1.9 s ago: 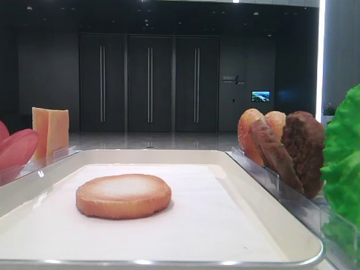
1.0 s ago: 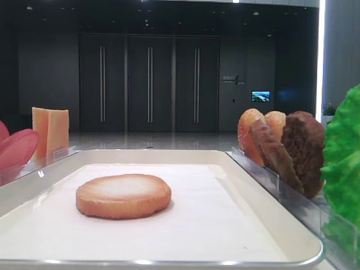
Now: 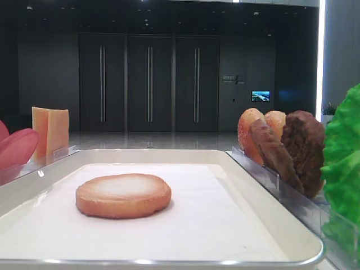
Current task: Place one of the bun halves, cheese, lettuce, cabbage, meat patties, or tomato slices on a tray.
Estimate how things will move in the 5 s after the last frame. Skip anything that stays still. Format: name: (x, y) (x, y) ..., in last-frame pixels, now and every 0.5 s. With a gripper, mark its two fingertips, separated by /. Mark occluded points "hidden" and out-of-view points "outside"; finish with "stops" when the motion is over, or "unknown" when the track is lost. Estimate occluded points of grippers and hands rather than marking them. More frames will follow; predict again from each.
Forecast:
green lettuce leaf: (357, 157) (357, 157) (357, 157) (355, 155) (353, 152) (284, 128) (172, 90) (96, 88) (60, 112) (56, 135) (70, 142)
robot's right gripper: outside outside (354, 74)/outside (359, 86)/outside outside outside (165, 1)/(166, 2) (107, 55)/(109, 56) (80, 57)/(81, 58) (79, 85)/(80, 86) (97, 89)/(99, 90)

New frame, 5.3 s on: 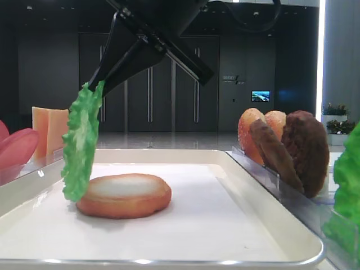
green lettuce leaf: (82, 142) (97, 151) (110, 160) (126, 185) stops
robot's right gripper: (102, 90)/(103, 91) (121, 101)/(122, 101) (134, 104)/(140, 107) (141, 105)/(169, 114) (210, 74)/(235, 75) outside outside stops

